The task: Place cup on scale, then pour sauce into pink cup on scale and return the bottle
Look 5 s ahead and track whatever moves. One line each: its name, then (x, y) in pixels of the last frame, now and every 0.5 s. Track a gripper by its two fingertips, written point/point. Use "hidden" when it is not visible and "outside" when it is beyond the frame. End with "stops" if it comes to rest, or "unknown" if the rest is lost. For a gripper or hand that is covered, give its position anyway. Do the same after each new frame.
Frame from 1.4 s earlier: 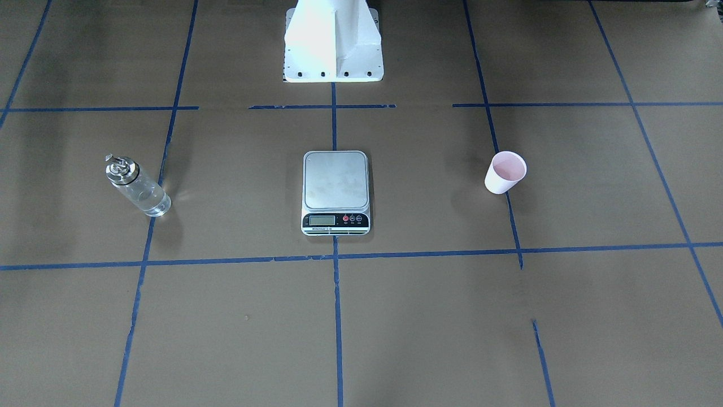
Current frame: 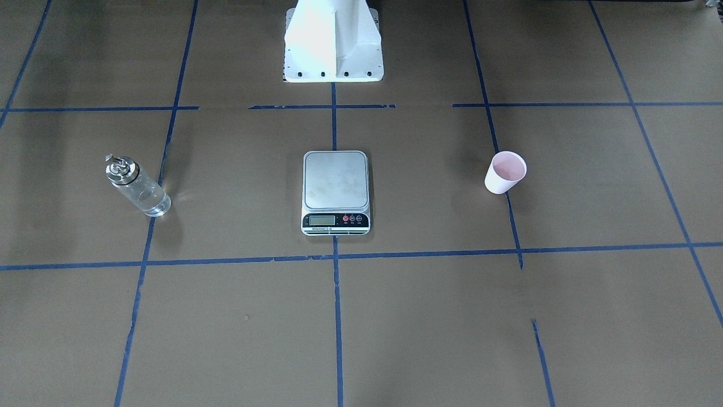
pink cup: (505, 173) (505, 173) (505, 173) (505, 173) (505, 173) (505, 173) (488, 170) (425, 156) (369, 157) (340, 165) (332, 172)
robot's left gripper: outside (683, 148)/(643, 136) (606, 161)/(569, 152) (569, 168)/(532, 160) (549, 169)/(516, 162) (536, 172)/(507, 165) (515, 169)/(514, 169) (455, 155)/(454, 155) (373, 156)/(372, 156) (340, 168)/(339, 167) (347, 169)/(346, 169)

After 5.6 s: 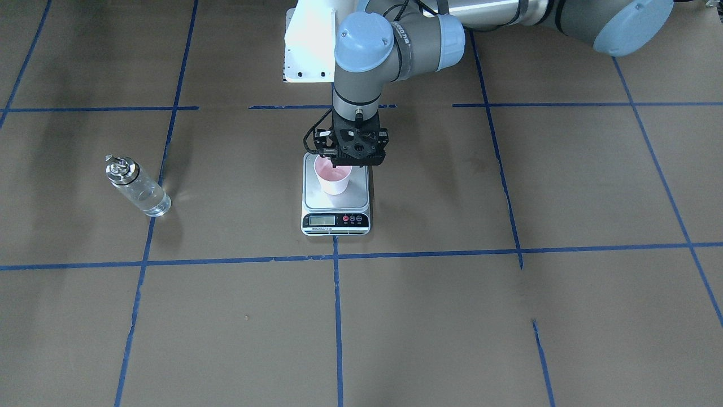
robot's left gripper: (354, 166)/(339, 166) (379, 141)/(338, 137) (405, 136)/(363, 131) (442, 153)/(397, 149) (475, 167)/(428, 161) (480, 169)/(432, 163) (483, 171)/(435, 165) (525, 180)/(476, 173) (583, 184)/(532, 177) (594, 184)/(542, 177) (594, 184)/(543, 177)
robot's right gripper: outside (16, 179)/outside (70, 165)/(32, 186) (134, 159)/(97, 178) (156, 161)/(117, 176) (158, 168)/(115, 178) (160, 168)/(117, 175) (169, 175)/(127, 181) (171, 179)/(129, 185) (165, 184)/(122, 189) (162, 191)/(119, 195)

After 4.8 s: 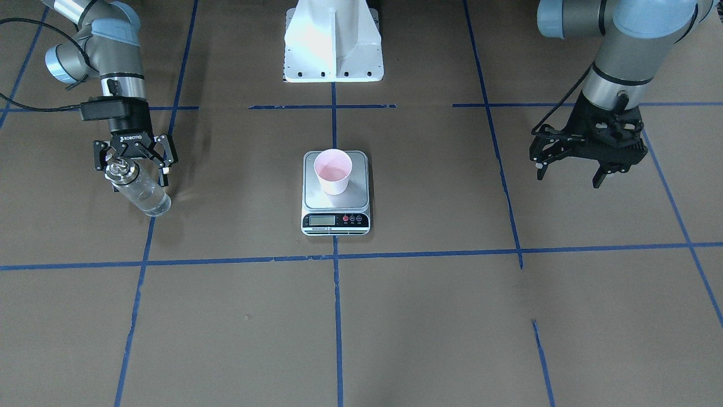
clear bottle with metal spout: (140, 188) (140, 189) (140, 190) (140, 188) (140, 184) (156, 179) (192, 170) (227, 160) (251, 153) stops
robot's right gripper: (164, 188)/(122, 192) (168, 199)/(126, 203) (169, 205)/(128, 209) (153, 208)/(123, 210) (146, 201)/(114, 203) (184, 200)/(149, 200) (232, 188)/(198, 186) (254, 182)/(220, 180) (268, 172)/(237, 170) (263, 168)/(238, 164) (262, 169)/(245, 163)

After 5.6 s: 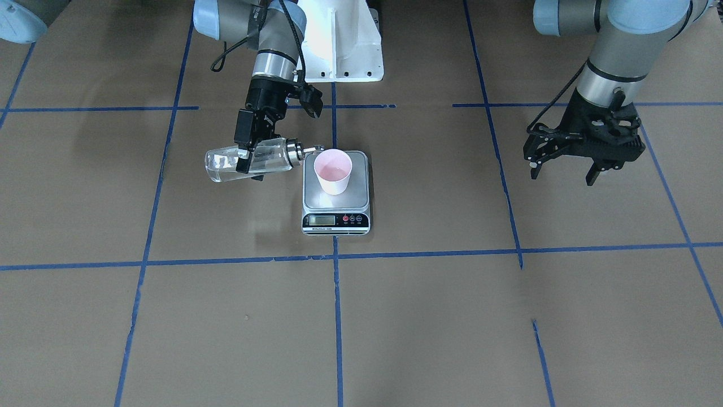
clear bottle with metal spout: (255, 159) (258, 163) (261, 166) (262, 167) (256, 161) (247, 152) (240, 147) (235, 150) (223, 154) (194, 156) (165, 158)
robot's right gripper: (257, 180)/(244, 173) (263, 190)/(254, 182) (259, 190)/(255, 182) (255, 189)/(256, 179) (247, 183)/(250, 172) (243, 177)/(246, 166) (233, 170)/(231, 158) (240, 172)/(226, 162) (236, 175)/(209, 170) (206, 174)/(172, 173) (174, 177)/(141, 180)

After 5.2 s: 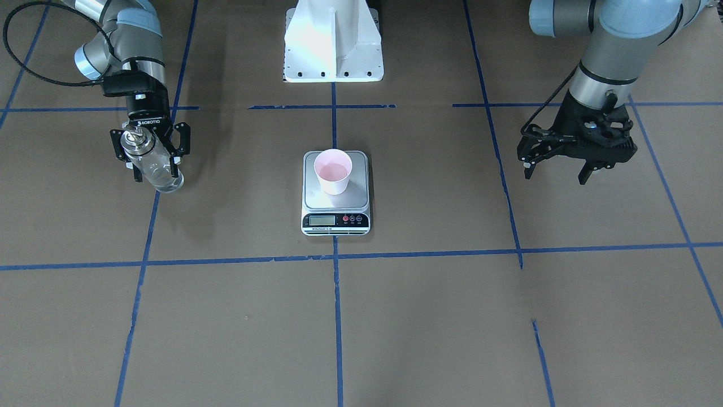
clear bottle with metal spout: (154, 159) (150, 167) (147, 174) stops
robot's right gripper: (174, 178)/(142, 182) (168, 188)/(136, 191) (166, 194)/(135, 197) (166, 196)/(136, 199) (166, 197)/(137, 200) (172, 196)/(134, 200) (177, 194)/(135, 198) (184, 185)/(143, 189) (179, 179)/(138, 184) (168, 164)/(128, 171) (145, 155)/(106, 164)

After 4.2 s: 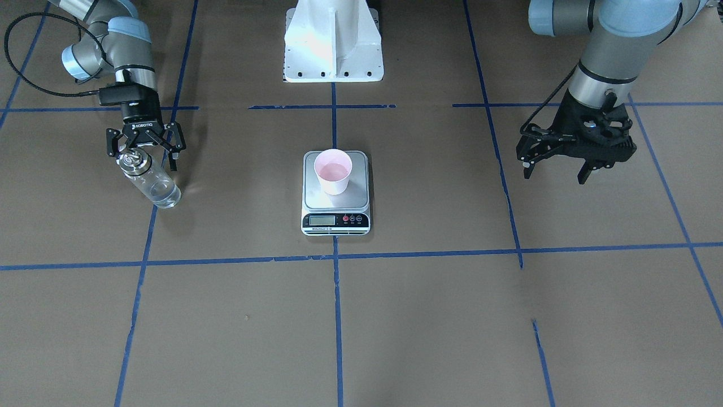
robot's left gripper: (579, 181)/(529, 176) (579, 181)/(529, 176) (579, 181)/(529, 176) (580, 180)/(530, 175) (596, 175)/(547, 165) (683, 181)/(633, 166) outside outside outside outside outside
robot's right gripper: (173, 172)/(132, 177) (159, 159)/(119, 167) (133, 160)/(93, 169) (72, 191)/(29, 200) outside outside outside outside outside outside outside

